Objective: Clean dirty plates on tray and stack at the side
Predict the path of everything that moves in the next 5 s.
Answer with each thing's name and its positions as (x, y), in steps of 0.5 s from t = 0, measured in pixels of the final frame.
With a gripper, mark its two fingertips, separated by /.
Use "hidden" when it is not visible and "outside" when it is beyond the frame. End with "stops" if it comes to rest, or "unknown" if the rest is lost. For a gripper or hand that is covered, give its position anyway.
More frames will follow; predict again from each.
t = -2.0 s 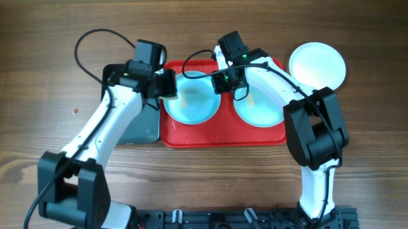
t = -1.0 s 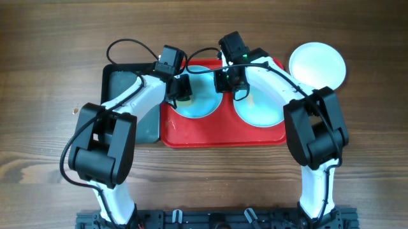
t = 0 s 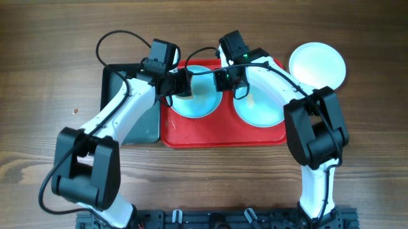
green and yellow sponge: (185, 87) (185, 95) (197, 96) (200, 89) (197, 91) (169, 93) (137, 104) stops
robot's left gripper: (185, 83)/(185, 83) (183, 93)/(183, 93) (198, 95)/(198, 95) (202, 88)/(203, 88) (196, 93)/(196, 93) (159, 82)/(159, 82) (134, 102)/(134, 102) (136, 107)/(136, 107) (136, 104)/(137, 104) (133, 103)/(140, 103) (74, 75)/(104, 58)

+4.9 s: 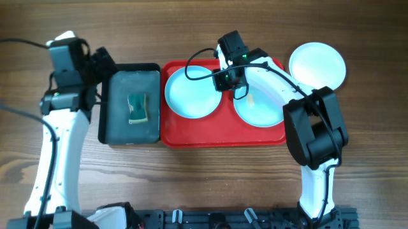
light blue plate: (193, 92) (193, 86) (180, 61) (138, 68) (134, 62) (132, 59) (150, 58) (229, 47) (305, 57) (320, 65) (319, 67)
robot's right gripper: (216, 85)/(222, 84) (221, 85)/(221, 85) (206, 49)/(206, 49) (156, 55)/(157, 55) (152, 42)/(152, 42) (152, 42)/(153, 42) (174, 47)/(174, 47) (256, 47)/(256, 47) (343, 70)/(344, 70) (350, 76)/(350, 76) (340, 76)/(353, 85)

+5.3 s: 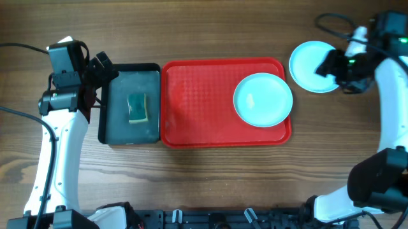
mint green plate: (263, 100) (262, 100) (246, 99) (219, 97) (214, 97) stops
robot's left gripper: (75, 79)/(105, 62) (75, 79)/(105, 62) (75, 79)/(105, 62) (75, 79)/(105, 62) (75, 79)/(105, 62) (75, 79)/(105, 62) (75, 79)/(105, 62) (75, 79)/(105, 62) (94, 86)/(121, 69) (121, 103)/(135, 97) (126, 106)/(137, 103)
robot's right gripper: (313, 72)/(332, 81) (288, 100)/(294, 101) (272, 100)/(272, 100) (240, 104)/(240, 104) (240, 94)/(263, 94) (239, 83)/(255, 80) (240, 89)/(249, 87) stops

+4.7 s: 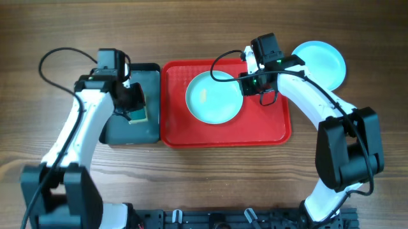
green and yellow sponge: (138, 107) (138, 107) (138, 108) (138, 109) (138, 108) (136, 103) (130, 90) (130, 90) (131, 89) (132, 86) (135, 82)
robot's left gripper: (129, 105)/(139, 103) (128, 107)/(138, 105) (131, 106)/(139, 105) (135, 108)/(139, 108) (136, 109)/(140, 109) (132, 97)/(132, 97) (125, 87)/(125, 87) (125, 88)/(125, 88) (127, 88)/(127, 88) (128, 85)/(128, 84) (127, 80)/(127, 80)
robot's right gripper: (242, 88)/(247, 87) (242, 88)/(247, 87) (242, 88)/(247, 87) (241, 88)/(247, 87) (241, 88)/(247, 87) (239, 89)/(249, 87) (240, 92)/(244, 92) (241, 92)/(241, 92) (240, 92)/(241, 92) (240, 92)/(241, 92) (236, 93)/(236, 93)

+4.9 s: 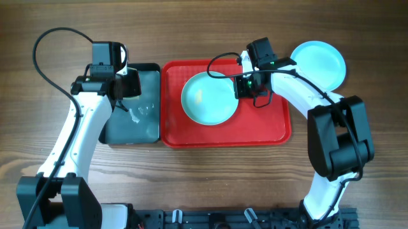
mint green plate: (210, 98) (204, 101) (193, 106) (195, 105) (197, 104) stops
green and yellow sponge: (131, 85) (150, 73) (175, 86) (182, 91) (189, 96) (190, 94) (184, 92) (187, 95) (182, 91) (121, 104) (120, 105)
robot's left gripper: (127, 82)/(128, 82) (140, 68)/(140, 68) (173, 84)/(173, 84) (179, 97)/(179, 97) (181, 101)/(181, 101) (201, 98)/(201, 98) (179, 90)/(179, 90) (184, 99)/(184, 99) (183, 77)/(183, 77) (118, 101)/(118, 101) (118, 101)/(118, 101)
robot's right gripper: (236, 93)/(237, 93) (233, 94)/(233, 94) (220, 99)/(220, 99) (222, 98)/(222, 98) (223, 98)/(223, 98) (225, 97)/(225, 97) (224, 97)/(224, 97) (224, 97)/(224, 97) (222, 97)/(227, 97) (219, 97)/(229, 97) (223, 97)/(228, 98)

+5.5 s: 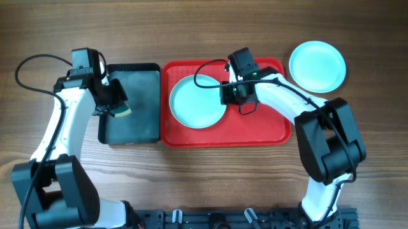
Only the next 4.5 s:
mint green plate: (198, 101) (188, 71) (151, 56) (136, 47) (133, 42) (141, 44) (155, 48) (290, 39) (317, 66) (317, 66)
green and yellow sponge: (120, 105) (119, 105) (119, 105) (119, 105) (119, 105) (119, 104) (119, 102) (126, 92) (126, 89) (126, 85)
robot's left gripper: (118, 101)/(118, 101) (116, 101)/(116, 101) (116, 101)/(116, 101) (116, 101)/(116, 101) (116, 100)/(116, 100) (116, 99)/(116, 99) (116, 98)/(116, 98) (124, 89)/(124, 89) (124, 85)/(124, 85) (124, 83)/(124, 83)
robot's right gripper: (224, 99)/(225, 99) (213, 68)/(213, 68) (166, 50)/(167, 49) (158, 30)/(158, 30) (158, 30)/(158, 29) (156, 25)/(156, 25) (178, 34)/(179, 34) (329, 41)/(329, 41) (344, 79)/(345, 79) (313, 66)/(337, 79)

